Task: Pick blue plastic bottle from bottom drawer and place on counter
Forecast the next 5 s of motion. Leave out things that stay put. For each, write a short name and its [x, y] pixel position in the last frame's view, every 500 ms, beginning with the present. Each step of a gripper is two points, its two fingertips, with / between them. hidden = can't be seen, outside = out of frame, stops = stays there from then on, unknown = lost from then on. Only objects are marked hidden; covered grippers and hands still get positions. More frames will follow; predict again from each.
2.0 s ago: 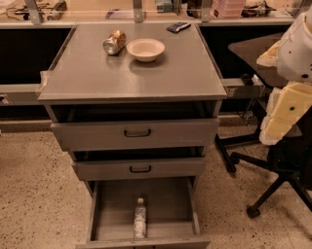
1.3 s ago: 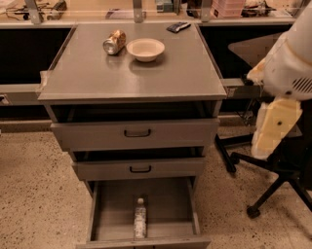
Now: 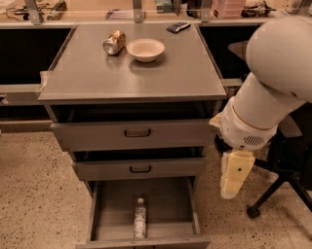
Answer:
robot gripper: [210, 122]/[227, 196] [194, 128]/[209, 203] [184, 125]/[202, 201] [164, 126]/[194, 196] [156, 125]/[195, 187] [148, 139]/[196, 190] [141, 166]/[199, 202] [139, 172]/[199, 201] [138, 187]/[201, 197] [138, 187]/[200, 196] [134, 187]/[192, 193]

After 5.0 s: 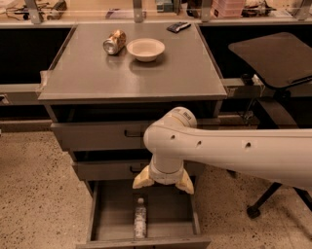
robot gripper: [134, 187]/[192, 193] [121, 183]/[172, 184] [118, 181]/[167, 182] [117, 186]/[163, 188] [117, 199]/[159, 202] [118, 204]/[160, 208] [119, 209]/[160, 213] [119, 214]/[160, 218] [118, 214]/[158, 219] [118, 216]/[155, 221] [120, 218]/[152, 223]

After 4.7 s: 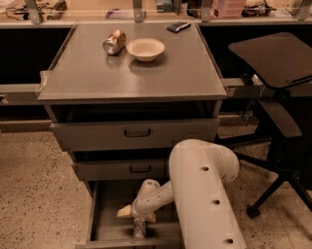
clear plastic bottle with blue label: [140, 219] [139, 219] [138, 219] [136, 219] [133, 219] [132, 221] [133, 218] [134, 214] [131, 214] [127, 213] [128, 207]
robot gripper: [117, 216]/[155, 222] [122, 220]/[151, 224] [126, 224]/[148, 226] [126, 225]/[144, 227] [124, 224]/[140, 227] [124, 223]/[137, 228] [125, 218]/[136, 226] [126, 213]/[135, 223] [124, 214]/[132, 223] [120, 215]/[127, 223] [120, 211]/[127, 217]

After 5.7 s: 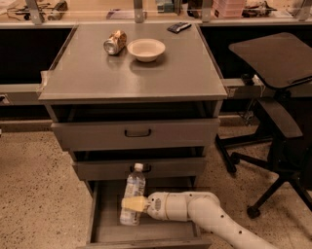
clear plastic bottle with blue label: [133, 196] [130, 198] [131, 190] [139, 149] [147, 108] [155, 70] [159, 57] [162, 55] [170, 51] [179, 52] [186, 56]
robot gripper: [122, 203]/[129, 207] [118, 206]/[125, 209] [119, 197]/[127, 201] [127, 155]/[136, 161] [135, 113]/[144, 122] [141, 73]/[153, 86] [143, 60]/[157, 75] [147, 57]/[163, 73] [154, 54]/[176, 67] [164, 56]/[189, 66] [171, 63]/[195, 70]

